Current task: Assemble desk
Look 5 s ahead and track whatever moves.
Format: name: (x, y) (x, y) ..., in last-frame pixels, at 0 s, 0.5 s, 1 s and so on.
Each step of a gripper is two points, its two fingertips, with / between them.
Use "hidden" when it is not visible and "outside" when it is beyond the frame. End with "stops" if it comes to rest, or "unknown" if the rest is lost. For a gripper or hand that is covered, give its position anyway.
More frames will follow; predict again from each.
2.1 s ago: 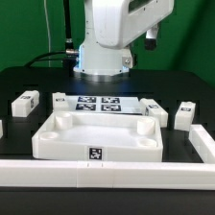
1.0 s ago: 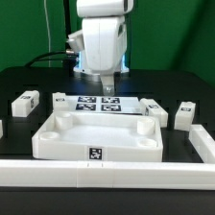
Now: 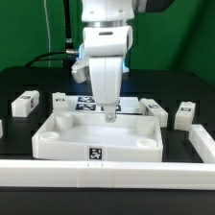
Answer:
white square tabletop: (99, 136) (99, 136) (99, 137) (100, 141) (110, 145) (129, 148) (141, 148) stops
gripper: (111, 120)/(112, 108) (107, 132)/(110, 117) (107, 129)/(108, 121) (107, 126)/(107, 124) (109, 128)/(109, 126) (127, 132)/(127, 131) (137, 132)/(137, 131) (137, 134)/(136, 127) (141, 118)/(144, 106) (152, 113)/(160, 102) (146, 109)/(169, 102)

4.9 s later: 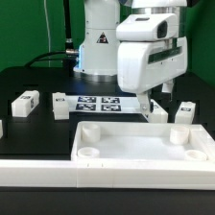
gripper: (149, 112)/(164, 103) (153, 107)/(185, 102) (155, 104)/(190, 103) (159, 103)/(193, 104) (159, 104)/(193, 105) (162, 107)/(196, 106) (163, 105)/(197, 106) (166, 111)/(200, 112) (168, 115)/(202, 116) (170, 117)/(202, 119) (176, 118)/(194, 119)

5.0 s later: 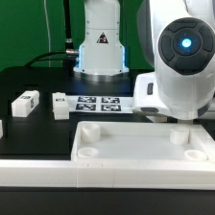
white table leg: (185, 115) (182, 111) (181, 95) (182, 85) (183, 84) (177, 93) (182, 92) (191, 104) (198, 109) (199, 112) (199, 113)
gripper: (176, 118)/(194, 119) (176, 114)/(190, 114) (174, 98)/(189, 97) (172, 92)/(189, 89) (173, 84)/(192, 80) (165, 79)/(185, 75) (170, 75)/(191, 72) (176, 85)/(197, 83) (187, 91)/(207, 89) (190, 92)/(211, 90) (189, 93)/(210, 91)

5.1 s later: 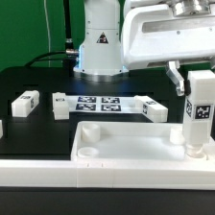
white table leg: (199, 114) (198, 115) (200, 121) (200, 123) (201, 123) (201, 123) (201, 123) (201, 123) (201, 123) (199, 123) (198, 123)
gripper: (189, 93)/(210, 91) (189, 96)/(210, 94) (190, 101)/(210, 99) (188, 106)/(213, 104) (177, 107)/outside (176, 88)/outside (178, 98)/outside (180, 101)/outside (183, 102)/outside (190, 102)/(209, 99) (188, 101)/(209, 100)

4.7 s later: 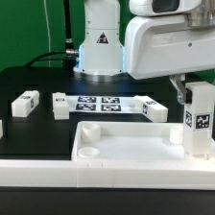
gripper: (190, 102)/(209, 99) (188, 100)/(210, 100) (190, 100)/(209, 102) (186, 99)/outside (181, 99)/outside (180, 104)/outside (185, 106)/outside (193, 104)/(208, 100) (190, 102)/(210, 101) (188, 102)/(209, 103) (189, 101)/(208, 104)

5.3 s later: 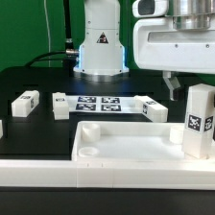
gripper: (183, 101)/outside (179, 100)/outside (182, 107)/outside (187, 108)/outside (194, 106)/(210, 103) (190, 106)/(210, 105) (189, 105)/(210, 106) (193, 104)/(210, 108) (182, 105)/outside (180, 106)/outside (183, 109)/outside

